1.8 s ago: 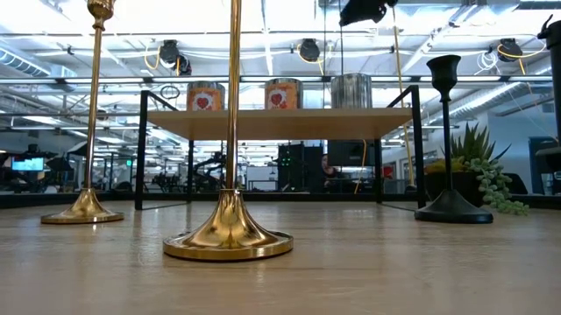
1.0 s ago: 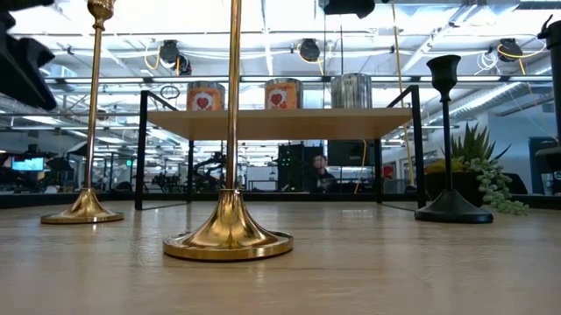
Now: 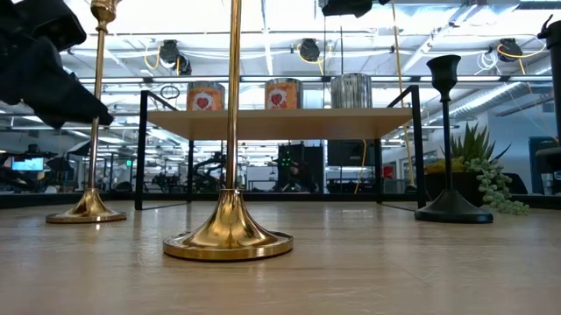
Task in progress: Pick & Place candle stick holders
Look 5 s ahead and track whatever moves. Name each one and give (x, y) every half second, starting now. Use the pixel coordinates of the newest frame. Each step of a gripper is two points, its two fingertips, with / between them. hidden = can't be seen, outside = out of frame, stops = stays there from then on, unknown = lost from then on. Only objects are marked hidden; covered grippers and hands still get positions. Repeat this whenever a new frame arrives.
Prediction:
gold candlestick holder: (96, 114) (109, 98) (167, 36) (192, 34) (196, 46) stops
robot's left gripper: (113, 120)/(106, 112) (124, 102)/(123, 101) outside (204, 39)/(205, 38) (204, 58)/(205, 57) (209, 76)/(212, 74) (207, 76)/(210, 74) (205, 78)/(207, 77) (202, 82)/(203, 81) (201, 82)/(203, 81) (197, 83)/(198, 83)
robot's right gripper: (333, 3)/(328, 10) (333, 3)/(328, 10) (326, 12)/(322, 18) (328, 14)/(322, 22) (330, 20)/(323, 28) (327, 12)/(320, 20) outside/(325, 5) outside outside stops

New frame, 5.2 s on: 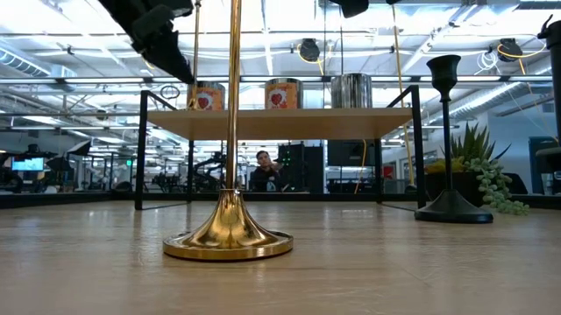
gold candlestick holder: (232, 123) (232, 123) (232, 123) (231, 122) (228, 122) (224, 123) (240, 122) (278, 120) (275, 120) stops
robot's left gripper: (193, 84)/(193, 83) (165, 60)/(163, 56) (144, 18)/(141, 14) (205, 105)/(186, 96) (251, 66)/(224, 42) (233, 62)/(210, 44) (252, 33)/(235, 17) outside outside (256, 36)/(232, 18) (289, 59)/(259, 33)
robot's right gripper: outside outside/(326, 6) outside/(333, 4) outside outside outside/(336, 0) outside/(336, 0) outside/(337, 0) outside/(343, 19) stops

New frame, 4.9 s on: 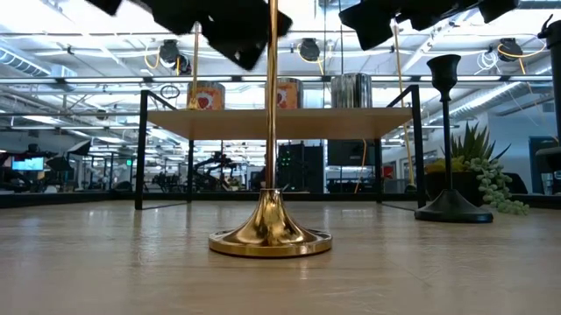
gold candlestick holder: (272, 121) (278, 120) (292, 49) (273, 23) (271, 46) (280, 49) stops
robot's left gripper: (285, 34)/(256, 7) (292, 63)/(285, 58) outside outside (276, 42)/(277, 41) (284, 51)/(287, 47) (284, 50)/(290, 42) (277, 56)/(284, 49) (270, 55)/(278, 51) (268, 62)/(276, 58) (268, 49)/(276, 45)

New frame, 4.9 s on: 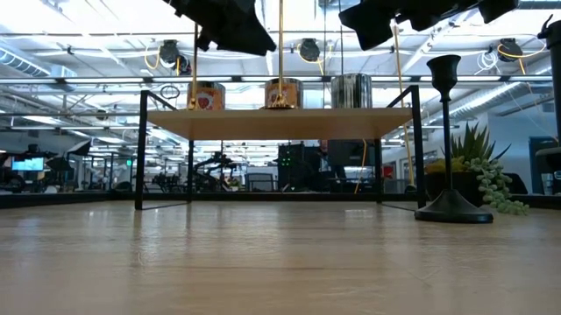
black candlestick holder: (448, 140) (448, 140) (448, 140) (448, 140) (448, 140) (448, 140) (448, 140) (448, 140) (448, 140) (448, 140) (447, 126)
robot's left gripper: (268, 52)/(276, 48) (276, 23)/(282, 16) outside outside outside outside stops
robot's right gripper: outside/(342, 16) (313, 4)/(306, 17) (281, 53)/(283, 57) (285, 65)/(285, 66) (286, 67)/(286, 68) (302, 21)/(301, 24) outside outside/(542, 7) (460, 120)/(441, 128) (450, 107)/(430, 118) (441, 118)/(427, 124)

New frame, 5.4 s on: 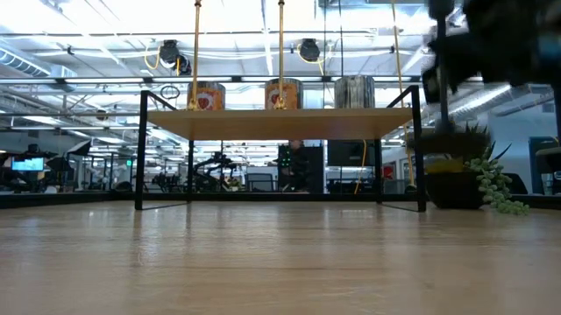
black candlestick holder: (444, 70) (362, 50) (345, 52) (361, 59) (365, 57) (364, 60) stops
robot's left gripper: outside outside outside outside outside outside outside outside (143, 11)/(134, 6) (134, 32)/(126, 27) (129, 53)/(118, 45)
robot's right gripper: (421, 32)/(418, 34) outside (341, 41)/(341, 41) (355, 46)/(355, 47) (360, 45)/(361, 46) (360, 44)/(361, 47) (361, 49)/(363, 57) (389, 43)/(388, 54) (417, 36)/(412, 44) (427, 50)/(427, 50) (435, 59)/(434, 59)

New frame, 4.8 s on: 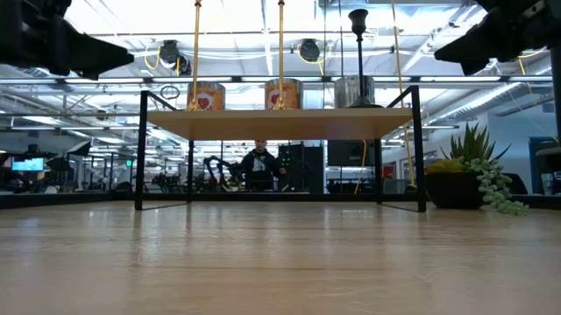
robot's left gripper: (134, 57)/(126, 53) (127, 63)/(120, 59) (127, 72)/(126, 72) (124, 85)/(122, 84) (124, 97)/(122, 96) stops
robot's right gripper: (435, 51)/(435, 52) (433, 72)/(433, 72) (439, 66)/(439, 66) (438, 80)/(438, 80) stops

